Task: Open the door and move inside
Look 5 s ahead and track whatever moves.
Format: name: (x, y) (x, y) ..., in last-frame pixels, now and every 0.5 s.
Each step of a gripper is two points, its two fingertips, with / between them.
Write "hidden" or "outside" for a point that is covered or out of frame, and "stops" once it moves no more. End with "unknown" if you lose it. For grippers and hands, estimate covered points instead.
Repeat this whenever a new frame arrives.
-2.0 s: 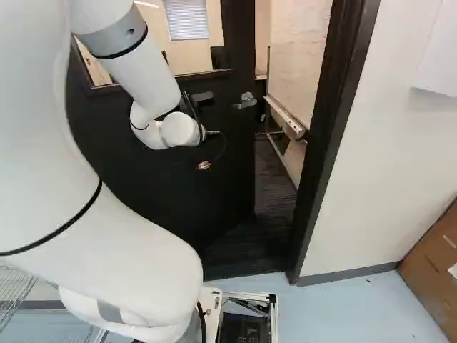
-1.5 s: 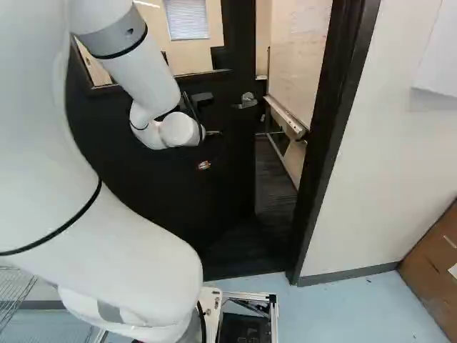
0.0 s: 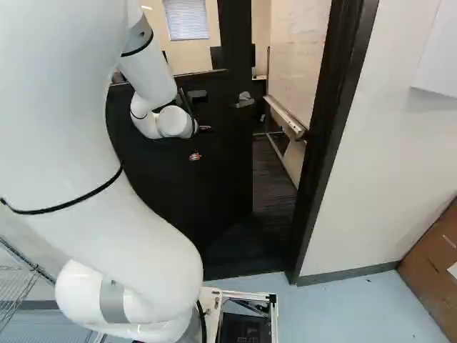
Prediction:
dark door with glass window: (166, 119) (162, 118) (158, 117) (154, 116) (149, 115) (144, 114) (138, 113) (132, 113) (126, 112) (120, 112) (114, 112)
black robot gripper: (191, 119)/(214, 116) (188, 116)/(210, 114) (184, 116)/(206, 113) (181, 115)/(201, 112) (176, 114)/(196, 111) (172, 114)/(191, 111) (167, 113)/(186, 111) (162, 113)/(181, 110) (156, 113)/(175, 110) (150, 113)/(169, 110) (144, 113)/(164, 110)

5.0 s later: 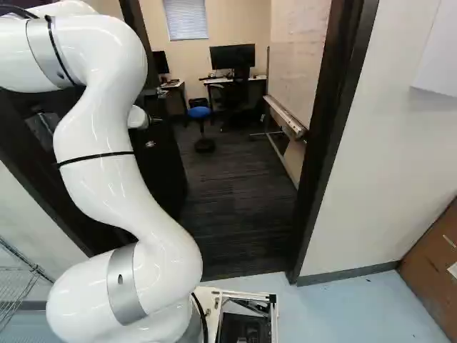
dark door with glass window: (114, 112) (106, 112) (99, 112) (94, 113) stops
black robot gripper: (144, 113)/(164, 110) (139, 114)/(158, 111) (135, 114)/(154, 111) (134, 114)/(154, 111) (139, 114)/(159, 111) (147, 113)/(166, 111) (155, 113)/(174, 110) (163, 112)/(182, 110) (171, 112)/(190, 110) (177, 112)/(197, 110) (179, 113)/(199, 111)

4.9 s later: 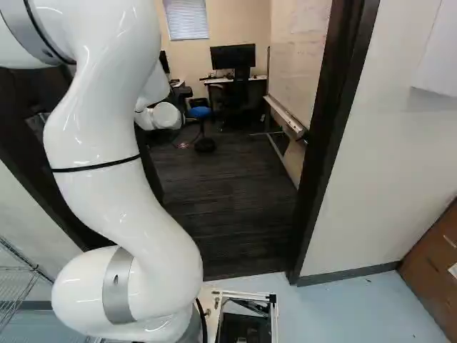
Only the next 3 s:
black robot gripper: (179, 113)/(199, 111) (182, 115)/(203, 113) (186, 122)/(210, 121) (191, 139)/(218, 136) (194, 149)/(223, 147) (195, 158)/(227, 155) (194, 161)/(228, 159)

